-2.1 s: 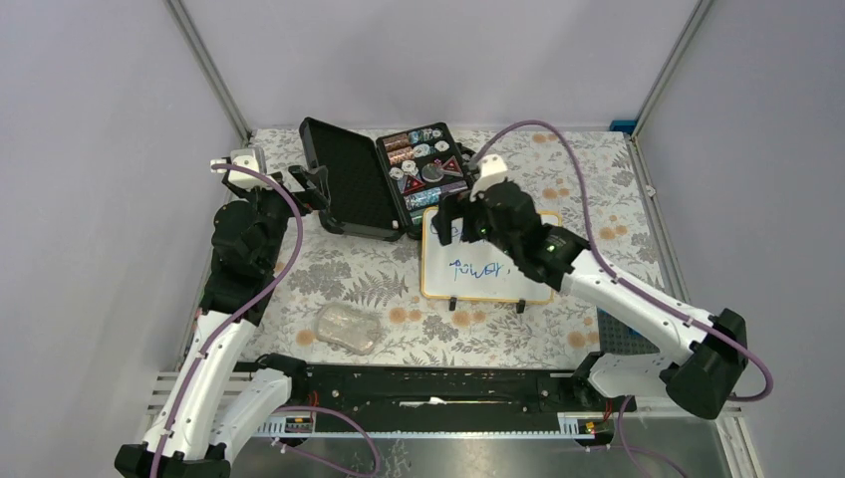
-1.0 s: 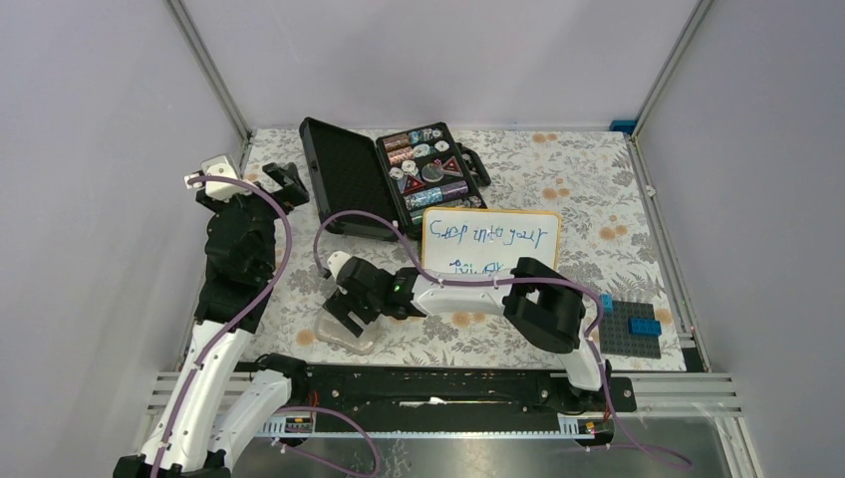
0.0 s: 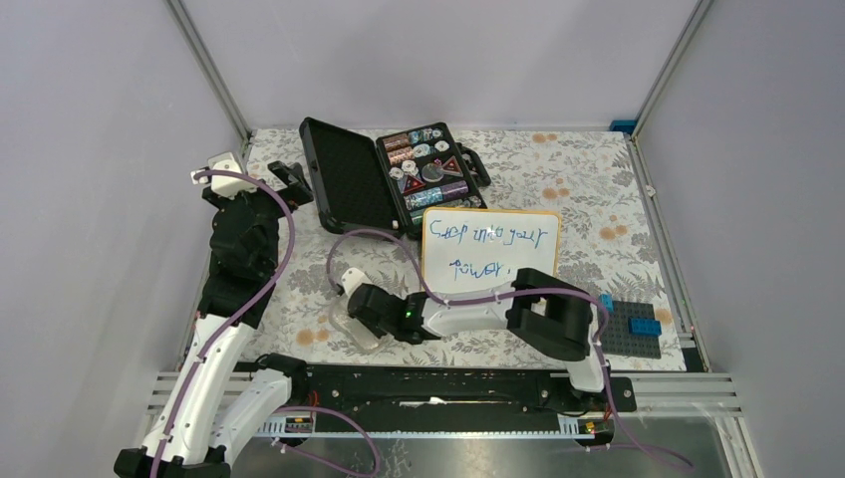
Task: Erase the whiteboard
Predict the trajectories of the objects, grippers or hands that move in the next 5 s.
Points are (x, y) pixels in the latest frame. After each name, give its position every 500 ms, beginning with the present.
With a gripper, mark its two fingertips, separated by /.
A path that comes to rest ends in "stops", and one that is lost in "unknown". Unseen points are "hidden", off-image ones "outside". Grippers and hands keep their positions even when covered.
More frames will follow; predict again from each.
silver-grey sponge: (355, 324) (384, 282) (486, 241) (514, 238) (508, 236) (476, 234) (470, 227) (469, 226) (458, 228) (501, 215) (509, 220)
robot's left gripper: (254, 180)/(296, 164) (272, 178)/(313, 166) (372, 194)/(403, 197) (414, 208)/(434, 203) (423, 212)/(435, 210) (430, 214)/(435, 213) stops
robot's right gripper: (372, 315)/(372, 315) (408, 279)/(408, 279) (505, 243)/(505, 243) (539, 243)/(539, 243) (528, 239)/(528, 239) (497, 236)/(497, 236) (471, 233)/(471, 233) (542, 230)/(542, 230) (480, 230)/(480, 230) (506, 220)/(506, 220) (532, 226)/(532, 226)

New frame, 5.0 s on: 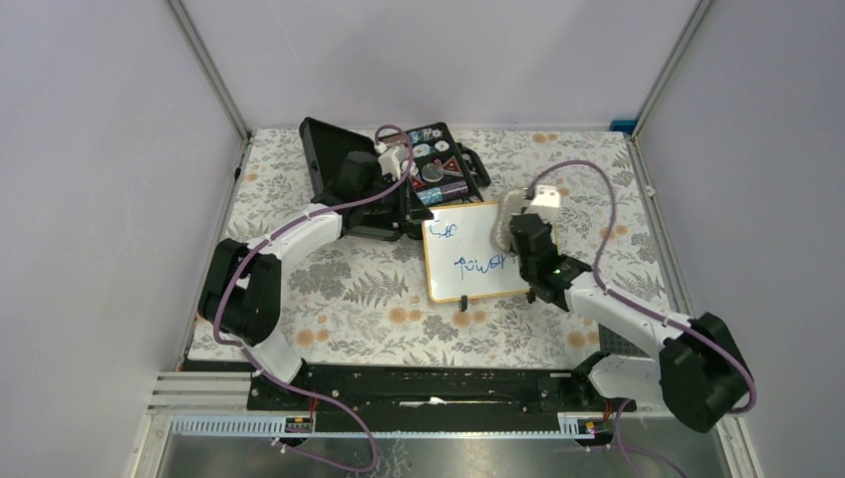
silver-grey sponge: (510, 221) (503, 222) (513, 219) (460, 217) (457, 219) (462, 227) (460, 234) (464, 235) (448, 231) (468, 228) (451, 224)
robot's right gripper: (523, 227)/(523, 227) (493, 231)/(493, 231) (542, 226)/(542, 226) (454, 217)/(454, 217) (499, 226)/(499, 226) (448, 233)/(448, 233) (493, 237)/(493, 237) (475, 238)/(475, 238) (451, 232)/(451, 232) (475, 227)/(475, 227) (447, 221)/(447, 221)

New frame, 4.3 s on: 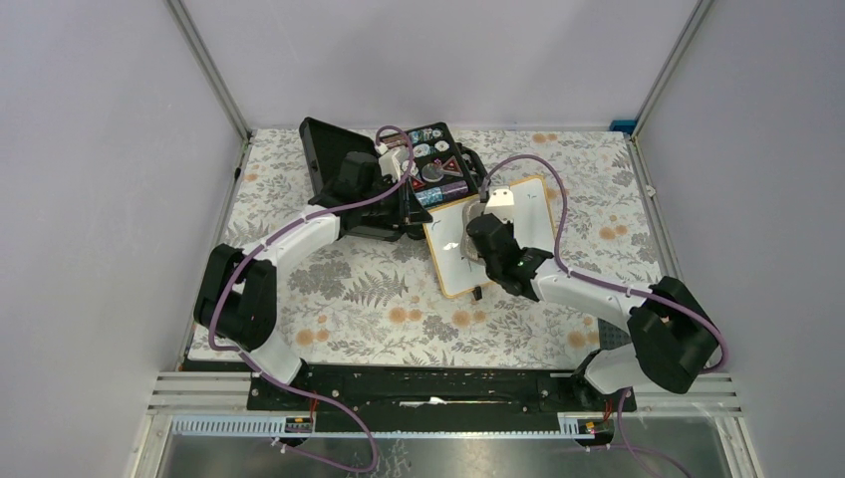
silver-grey sponge: (475, 230) (458, 225) (441, 221) (425, 221) (429, 221) (429, 226) (452, 227) (432, 221) (488, 246) (462, 252) (450, 248)
robot's right gripper: (492, 233)/(492, 233) (433, 221)/(433, 221) (489, 225)/(489, 225) (429, 220)/(429, 220) (482, 230)/(482, 230) (426, 225)/(426, 225) (474, 233)/(474, 233) (438, 222)/(438, 222) (498, 247)/(498, 247) (477, 253)/(477, 253) (498, 250)/(498, 250)

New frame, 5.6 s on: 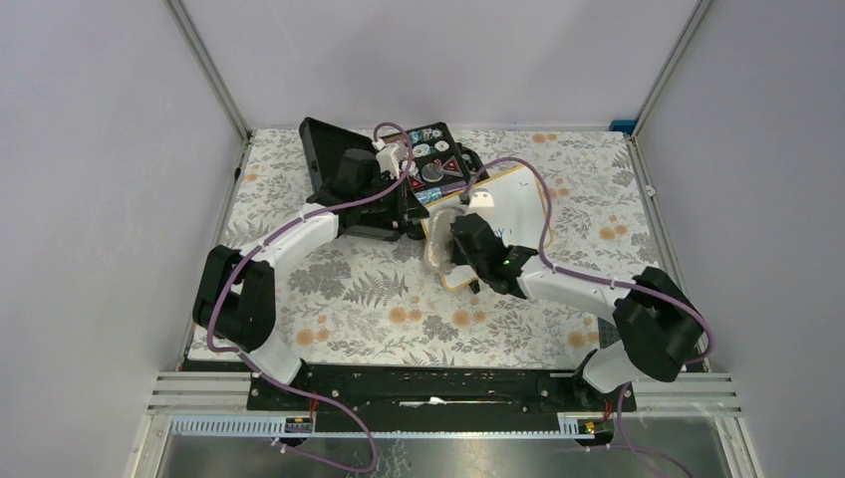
silver-grey sponge: (442, 240) (455, 248) (462, 255) (451, 253) (450, 249) (449, 244) (455, 251) (462, 254) (475, 257) (458, 240) (494, 223)
robot's right gripper: (453, 243)/(453, 243) (466, 249)/(466, 249) (474, 257)/(474, 257) (477, 255)/(477, 255) (495, 252)/(495, 252) (459, 247)/(459, 247) (469, 254)/(469, 254) (462, 252)/(462, 252) (484, 262)/(484, 262) (457, 237)/(457, 237) (511, 232)/(511, 232)

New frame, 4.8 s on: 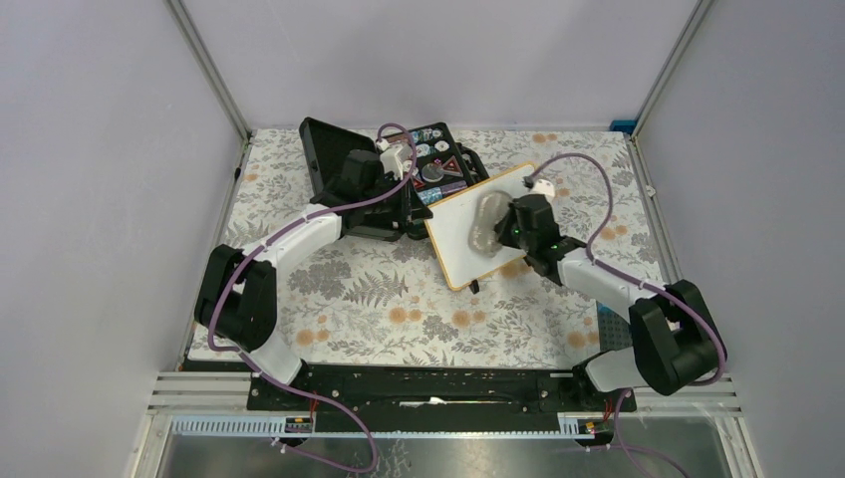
silver-grey sponge: (490, 223) (499, 223) (509, 222) (470, 229) (488, 229) (474, 234) (496, 234) (493, 213) (492, 195) (533, 195) (530, 188)
robot's right gripper: (499, 227)/(499, 227) (484, 229)/(484, 229) (511, 224)/(511, 224) (483, 235)/(483, 235) (517, 235)/(517, 235) (491, 241)/(491, 241) (500, 237)/(500, 237) (497, 225)/(497, 225) (512, 193)/(512, 193) (525, 195)/(525, 195) (527, 184)/(527, 184)

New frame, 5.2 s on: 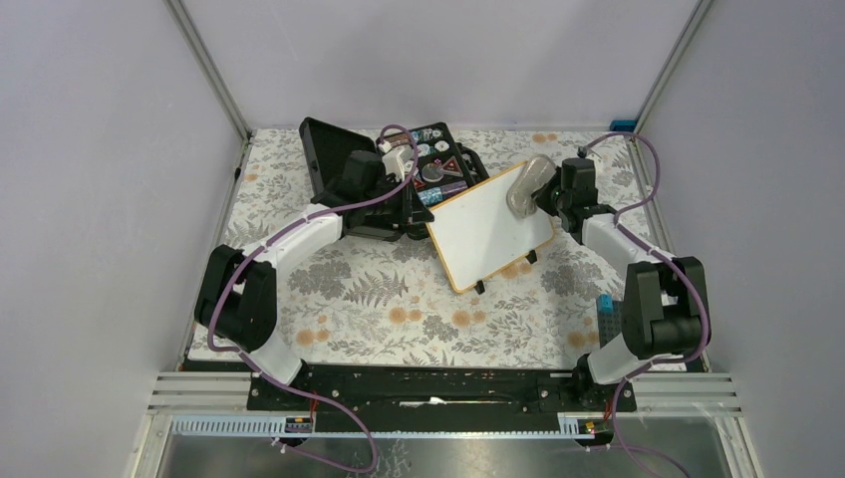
silver-grey sponge: (529, 186) (528, 184) (525, 182) (527, 178) (539, 173) (520, 171) (524, 171) (494, 181) (471, 191) (482, 195) (457, 209)
robot's right gripper: (536, 195)/(536, 195) (518, 165)/(518, 165) (532, 192)/(532, 192) (498, 180)/(498, 180) (540, 182)/(540, 182) (503, 181)/(503, 181) (531, 179)/(531, 179) (490, 192)/(490, 192) (496, 193)/(496, 193) (486, 205)/(486, 205) (490, 204)/(490, 204)

